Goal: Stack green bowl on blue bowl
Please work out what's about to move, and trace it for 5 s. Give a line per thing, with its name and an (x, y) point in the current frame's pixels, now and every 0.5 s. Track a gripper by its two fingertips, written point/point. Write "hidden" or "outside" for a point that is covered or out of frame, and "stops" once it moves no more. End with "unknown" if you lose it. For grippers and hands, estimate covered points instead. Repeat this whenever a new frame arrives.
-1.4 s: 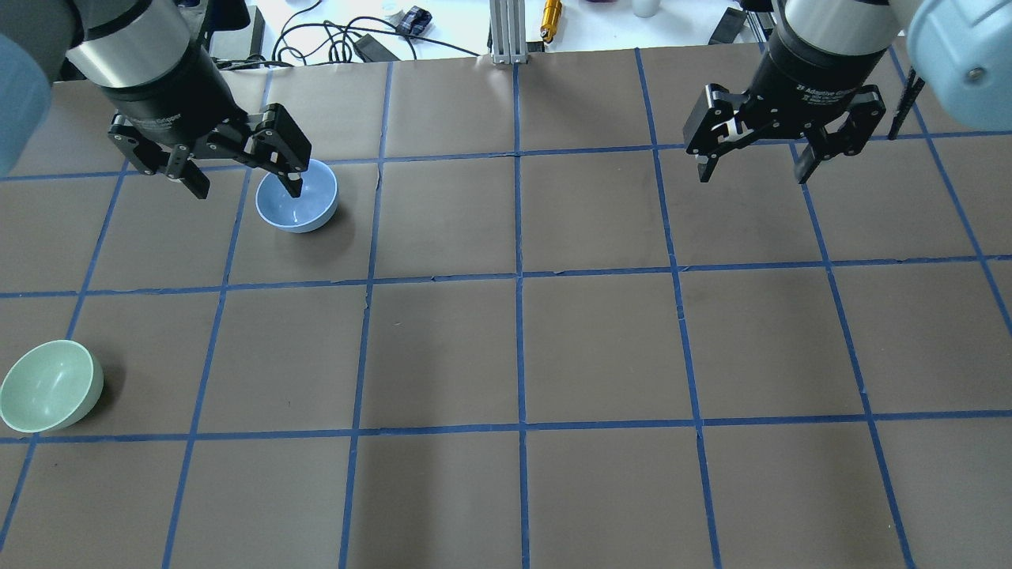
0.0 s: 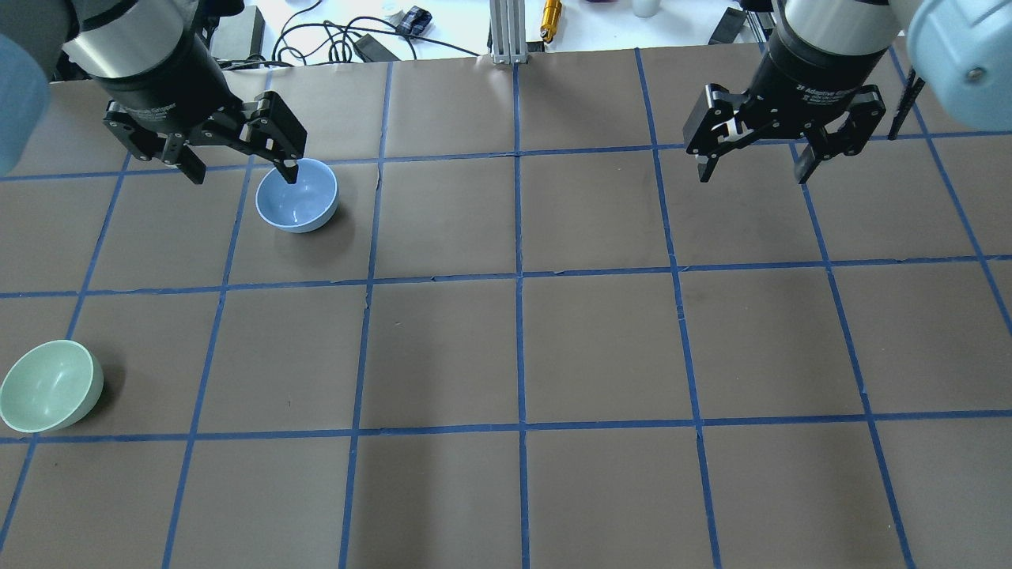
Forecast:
green bowl: (51, 386) (51, 386) (51, 386) (51, 386) (51, 386) (51, 386) (51, 386) (55, 381) (67, 331) (112, 249) (192, 195)
robot's left gripper: (200, 177)/(284, 176) (102, 185)/(183, 178) (13, 254)/(85, 248) outside/(8, 323) outside outside/(23, 369) outside/(37, 377) (23, 377)/(29, 377) (18, 346)/(20, 346) (69, 243)/(71, 243) (166, 194)/(168, 194)

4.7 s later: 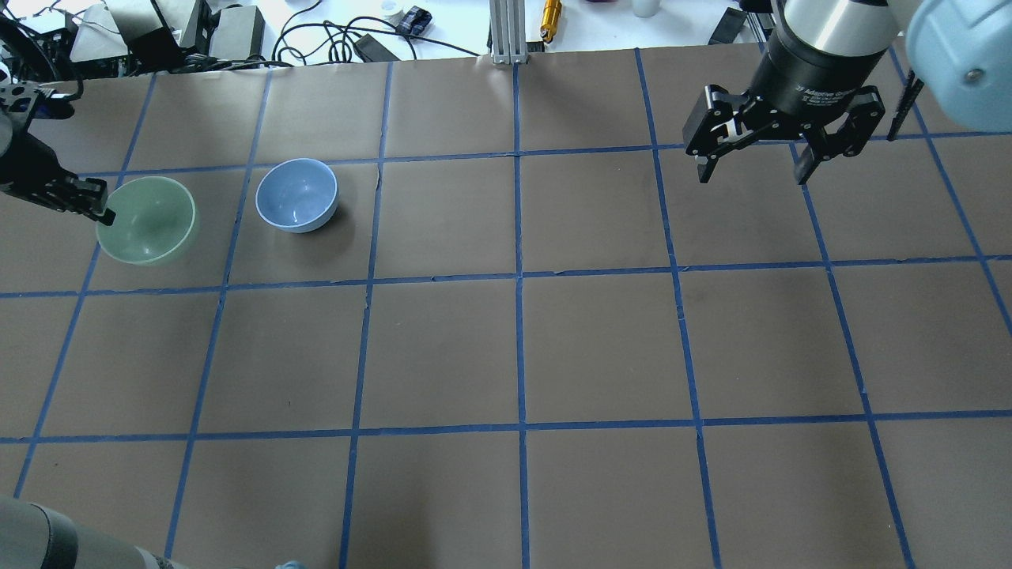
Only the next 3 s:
green bowl: (145, 220) (225, 177) (279, 172) (290, 178) stops
robot's left gripper: (109, 220)/(111, 220) (193, 179)/(195, 179) (248, 178)/(250, 178) (253, 180)/(255, 179) (240, 177)/(267, 174) (237, 165)/(297, 160) (254, 170)/(328, 164)

